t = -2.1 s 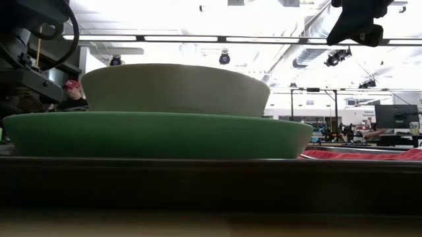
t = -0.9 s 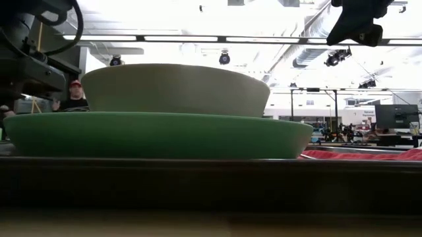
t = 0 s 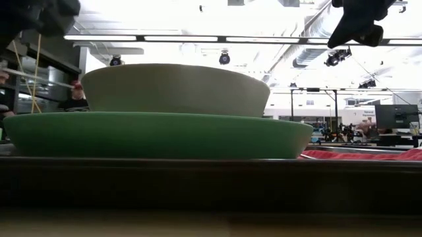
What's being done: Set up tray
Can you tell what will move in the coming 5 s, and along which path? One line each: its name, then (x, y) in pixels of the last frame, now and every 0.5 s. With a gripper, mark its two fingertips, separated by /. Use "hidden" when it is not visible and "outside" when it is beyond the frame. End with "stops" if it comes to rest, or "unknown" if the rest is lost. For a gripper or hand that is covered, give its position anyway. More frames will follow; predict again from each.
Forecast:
knife with cream handle: (17, 72) (30, 33) (56, 14) (89, 3) (127, 3) (166, 3) (200, 3) (219, 2) (238, 1) (245, 2) (247, 4)
robot's left gripper: outside (6, 33)/(16, 30) (47, 16)/(56, 13) outside outside (182, 3)/outside (195, 0)/outside (214, 7)/(222, 1) (241, 6)/outside (245, 11)/(253, 5) (246, 18)/(253, 12)
robot's right gripper: (329, 46)/(329, 46) (330, 47)/(330, 47) (330, 47)/(330, 47) (330, 47)/(330, 47) (333, 46)/(333, 46) (342, 55)/(342, 55) (336, 45)/(336, 45) (353, 22)/(353, 22) (362, 28)/(362, 28) (359, 29)/(359, 29) (350, 14)/(350, 14)

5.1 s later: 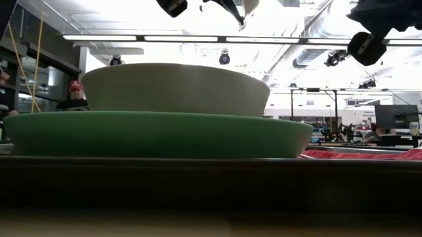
knife with cream handle: (248, 5) (252, 6) (258, 12) (262, 17) (262, 19) (263, 20) (263, 24) (262, 27) (260, 28) (263, 29) (268, 37)
robot's left gripper: (246, 19)/(253, 13) (247, 20)/(254, 15) (251, 25)/(258, 20) (257, 24)/(263, 19) (257, 24)/(263, 19) (257, 24)/(264, 19) (257, 25)/(263, 20) (255, 28)/(261, 23) (255, 28)/(261, 23) (255, 28)/(261, 23) (264, 34)/(270, 29)
robot's right gripper: (349, 15)/(349, 15) (339, 10)/(339, 10) (326, 2)/(326, 2) outside outside (282, 19)/(281, 20) (275, 15)/(269, 31) (274, 11)/(267, 34) (252, 18)/(247, 41) (247, 23)/(245, 44) (246, 31)/(245, 44)

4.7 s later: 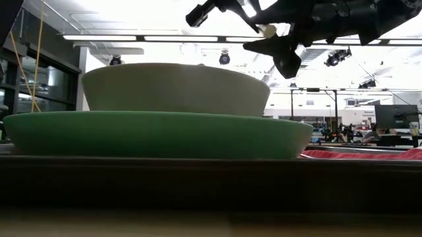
knife with cream handle: (266, 30) (269, 41) (272, 43) (272, 40) (272, 38) (272, 44) (277, 52) (290, 57) (304, 62) (315, 68) (319, 63)
robot's left gripper: (260, 27)/(266, 22) (264, 34)/(271, 29) (265, 34)/(271, 29) (264, 34)/(274, 25) (261, 37)/(277, 23) (251, 38)/(277, 15) (237, 28)/(267, 2) (185, 40)/(219, 23) (128, 33)/(158, 26) (140, 32)/(163, 26) (149, 38)/(168, 35)
robot's right gripper: (246, 24)/(244, 45) (247, 36)/(246, 44) (248, 39)/(248, 41) (247, 39)/(247, 41) (247, 39)/(247, 41) (249, 47)/(249, 48) (251, 52)/(251, 54) (265, 57)/(265, 59) (279, 69)/(279, 70) (289, 78)/(290, 79) (293, 73)/(293, 75)

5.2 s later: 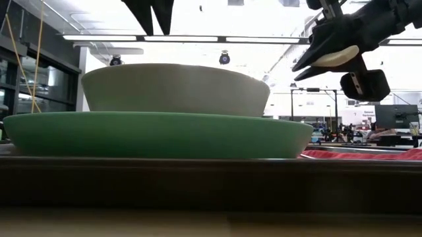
knife with cream handle: (320, 62) (322, 58) (318, 66) (320, 82) (330, 94) (340, 104) (350, 113) (356, 106) (361, 99) (356, 91) (355, 95)
robot's left gripper: (151, 37)/(168, 34) (152, 30)/(165, 30) (116, 41)/(128, 41) (112, 57)/(121, 56) (98, 73)/(106, 71) (94, 76)/(101, 74) (91, 76)/(98, 74) (89, 76)/(95, 75) (87, 77)/(94, 75) (87, 75)/(92, 72) (83, 65)/(87, 59)
robot's right gripper: (294, 72)/(295, 74) (293, 67)/(294, 69) (287, 78)/(288, 80) (288, 94)/(289, 97) (304, 108)/(307, 112) (316, 125)/(318, 129) (324, 134)/(326, 136) (331, 112)/(333, 113) (347, 119)/(349, 120) (327, 106)/(329, 108) (336, 117)/(337, 119)

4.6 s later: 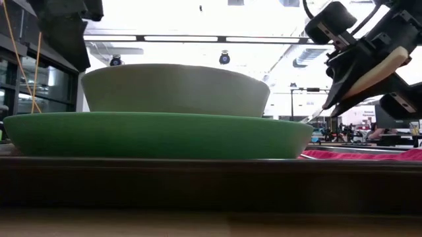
knife with cream handle: (354, 89) (355, 97) (356, 105) (356, 116) (356, 131) (359, 136) (355, 147) (351, 153) (349, 157) stops
robot's left gripper: (86, 72)/(91, 68) (82, 65)/(86, 59) (81, 65)/(84, 60) (78, 66)/(80, 61) (79, 66)/(79, 61) (79, 66)/(79, 61) (79, 66)/(79, 61) (79, 66)/(79, 61) (81, 65)/(79, 60) (79, 60)/(77, 53) (74, 61)/(70, 54)
robot's right gripper: (328, 109)/(329, 110) (336, 117)/(339, 119) (327, 120)/(329, 121) (333, 135)/(335, 137) (336, 136)/(339, 138) (341, 138)/(346, 141) (341, 136)/(350, 140) (349, 140)/(358, 145) (341, 124)/(350, 130) (310, 69)/(314, 75) (328, 39)/(330, 45)

